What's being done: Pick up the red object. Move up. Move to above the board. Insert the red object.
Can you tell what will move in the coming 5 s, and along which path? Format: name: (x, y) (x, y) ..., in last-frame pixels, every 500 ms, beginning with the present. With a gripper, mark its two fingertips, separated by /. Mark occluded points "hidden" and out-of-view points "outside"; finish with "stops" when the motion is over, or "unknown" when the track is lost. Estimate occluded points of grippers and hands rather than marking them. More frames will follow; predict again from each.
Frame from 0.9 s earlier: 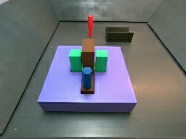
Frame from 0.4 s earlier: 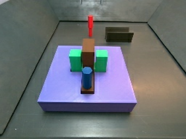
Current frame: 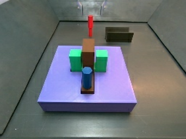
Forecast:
red peg: (90, 26) (90, 26) (90, 26) (91, 26) (91, 26) (92, 25) (93, 25) (93, 21) (93, 15) hidden hidden
gripper: (101, 14)/(83, 15) (100, 24)/(83, 24) (100, 24)/(83, 24) (100, 23)/(83, 23) (95, 23)/(87, 23) (96, 23)/(88, 23) (96, 23)/(88, 23) (97, 20)/(89, 20) outside outside outside

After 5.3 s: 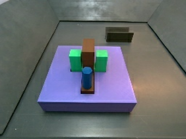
red peg: hidden hidden (85, 5) (84, 17) (86, 26) (87, 32) (88, 34) (89, 37) (89, 40) (89, 42) (90, 45)
gripper: outside outside outside (90, 18)/(78, 16) (92, 29)/(81, 27) (94, 32)/(83, 30) (94, 33)/(83, 31) (95, 36)/(84, 34) (95, 39)/(85, 36) (94, 42)/(84, 39) (95, 45)/(85, 43)

